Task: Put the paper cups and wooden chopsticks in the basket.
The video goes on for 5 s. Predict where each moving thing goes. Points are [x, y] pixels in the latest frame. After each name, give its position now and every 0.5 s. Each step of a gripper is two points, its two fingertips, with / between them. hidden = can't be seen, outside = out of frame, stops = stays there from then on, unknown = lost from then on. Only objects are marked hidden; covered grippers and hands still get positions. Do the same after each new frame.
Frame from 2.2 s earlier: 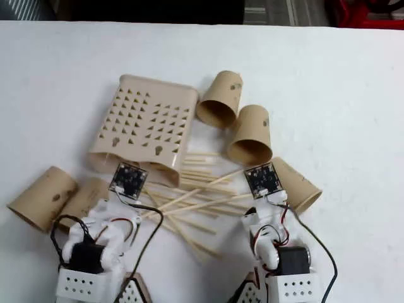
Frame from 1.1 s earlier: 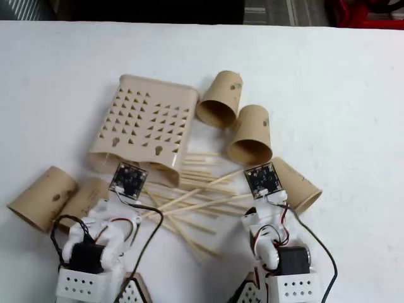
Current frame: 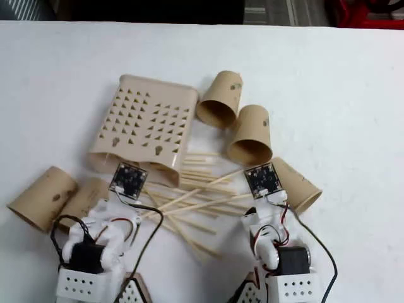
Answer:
beige plastic basket: [145, 129] [145, 129] [145, 129] [145, 129] [145, 129] [145, 129] [129, 128] [124, 121] [123, 112] [123, 98] [123, 104]
brown paper cup: [43, 198] [43, 198] [41, 197] [32, 191] stops
brown paper cup: [85, 209] [84, 209] [79, 209] [72, 207] stops
left gripper: [131, 188]/[126, 187] [124, 186]/[119, 185] [109, 182]/[104, 182] [92, 179]/[87, 179] stops
right gripper: [254, 191]/[259, 190] [259, 180]/[269, 177] [255, 166]/[271, 159] [197, 174]/[225, 151] [162, 177]/[190, 149] [160, 169]/[187, 140] [156, 149]/[166, 139] [162, 127]/[168, 123] [170, 106]/[177, 103] [165, 88]/[172, 85] [199, 107]/[216, 93]

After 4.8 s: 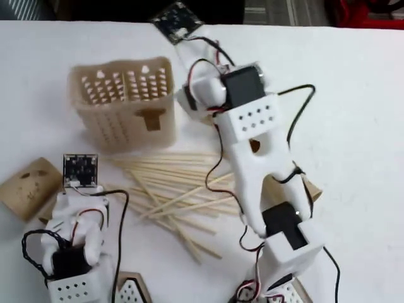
brown paper cup: [220, 100] [220, 100] [220, 100] [213, 97] [207, 95] stops
brown paper cup: [251, 136] [251, 136] [251, 136] [254, 136] [257, 136] [257, 141] [256, 144] [256, 145] [256, 146] [252, 141] [242, 129]
brown paper cup: [30, 189] [30, 189] [30, 189] [30, 189] [30, 189] [30, 189] [30, 189] [30, 189] [35, 184] [38, 174] [30, 170]
brown paper cup: [71, 207] [71, 207] [71, 207] [72, 207] [74, 207] [74, 207] [74, 207] [74, 207] [81, 210] [91, 213] [89, 212]
left gripper: [92, 179]/[86, 179] [92, 179]/[86, 179] [92, 179]/[86, 179] [70, 168]/[65, 168] [49, 158]/[43, 158] [43, 171]/[22, 169] [36, 191]/[9, 185] [28, 202]/[4, 191] [32, 194]/[13, 182] [38, 181]/[23, 171] [33, 177]/[25, 170]
right gripper: [180, 96]/[199, 84] [229, 123]/[241, 107] [246, 145]/[259, 129] [255, 141]/[265, 130] [264, 137]/[271, 131] [266, 139]/[272, 133] [266, 140]/[272, 134] [266, 141]/[272, 136] [266, 142]/[272, 136] [262, 137]/[268, 131] [252, 124]/[259, 119]

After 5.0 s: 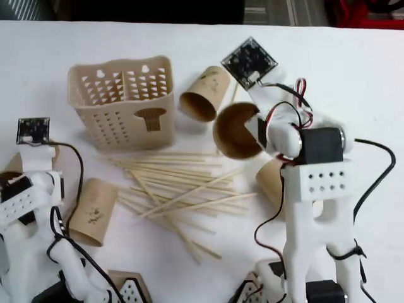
brown paper cup: [242, 129] [191, 98] [134, 71] [131, 59] [143, 76] [147, 82] stops
brown paper cup: [30, 170] [32, 169] [32, 169] [32, 169] [32, 169] [19, 165] [2, 156] hidden [27, 85] hidden [62, 162]
brown paper cup: [89, 212] [88, 212] [88, 212] [88, 212] [88, 212] [88, 212] [88, 212] [88, 212] [93, 215] [106, 223] [90, 219]
left gripper: [33, 177]/[25, 170] [33, 174]/[28, 170] [33, 174]/[28, 170] [33, 174]/[28, 170] [33, 174]/[28, 170] [21, 170]/[16, 166] [5, 161]/[0, 157] outside [44, 94]/[38, 90] [86, 90]/[80, 86] [45, 128]/[30, 119]
right gripper: [252, 124]/[259, 119] [208, 93]/[214, 88] [150, 62]/[156, 57] [146, 45]/[153, 40] [159, 62]/[170, 55] [193, 88]/[209, 79] [223, 123]/[241, 113] [235, 144]/[255, 135] [240, 145]/[261, 139] stops

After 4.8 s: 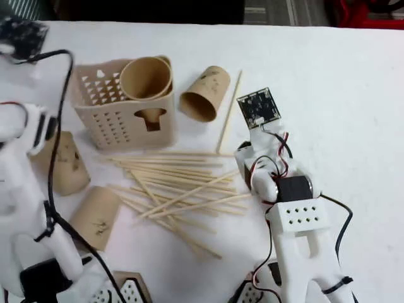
brown paper cup: [62, 162] [62, 162] [62, 162] [62, 162] [62, 162] [64, 160] [65, 158] [68, 156] stops
brown paper cup: [94, 220] [85, 217] [86, 218] [86, 218] [86, 218] [87, 200] [87, 183] [89, 160] [113, 111] [131, 84] [142, 81]
left gripper: [42, 110]/[27, 103] [50, 153]/[33, 143] [50, 184]/[29, 169] [77, 237]/[57, 218] [81, 237]/[65, 225] [77, 218]/[65, 209] [72, 199]/[64, 193] [70, 175]/[65, 171] [90, 123]/[85, 120] [110, 90]/[105, 86] [124, 82]/[118, 77]

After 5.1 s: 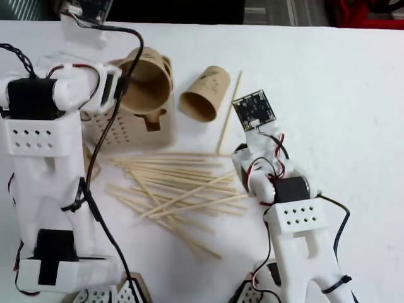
brown paper cup: [205, 94] [205, 94] [205, 94] [205, 94] [207, 94] [217, 92] [226, 89] [210, 72] [182, 57] [136, 66] [132, 70]
brown paper cup: [145, 81] [138, 74] [145, 78] stops
left gripper: [126, 81]/[120, 77] [124, 70]/[116, 66] [103, 64]/[78, 58] [69, 99]/[39, 90] [76, 131]/[44, 126] [72, 147]/[42, 140] [68, 162]/[40, 154] [69, 170]/[42, 161] [71, 175]/[45, 165] stops
right gripper: [241, 147]/[260, 141] [241, 147]/[260, 141] [235, 143]/[255, 137] [212, 121]/[232, 116] [206, 106]/[223, 98] [222, 98]/[235, 92] [238, 89]/[246, 86] [230, 67]/[237, 63] [208, 48]/[216, 42] [156, 52]/[164, 46] [154, 59]/[165, 52]

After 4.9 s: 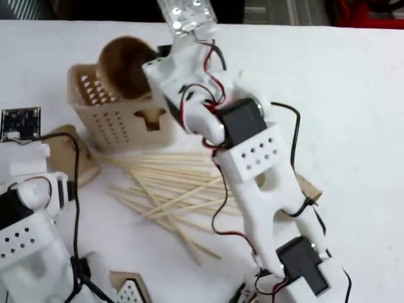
brown paper cup: [129, 69] [143, 75] [143, 75] [143, 75] [144, 76] [145, 79] [146, 80] [145, 76] stops
brown paper cup: [71, 156] [71, 156] [71, 156] [72, 156] [72, 155] [71, 157] [64, 154] [46, 144] [38, 101] [78, 52] [111, 49]
left gripper: [71, 175]/[45, 165] [68, 169]/[43, 158] [54, 151]/[30, 139] [61, 145]/[39, 139] [66, 140]/[47, 139] [60, 137]/[49, 138] [49, 136]/[42, 138] [30, 136]/[24, 138] [19, 103]/[13, 101] [56, 62]/[51, 58] [93, 54]/[88, 51]
right gripper: [150, 55]/[158, 49] [171, 76]/[191, 65] [237, 105]/[256, 97] [238, 115]/[256, 107] [238, 123]/[255, 116] [238, 123]/[255, 116] [238, 123]/[255, 116] [238, 123]/[255, 116] [242, 129]/[260, 121] [265, 155]/[283, 143] [290, 185]/[304, 171]

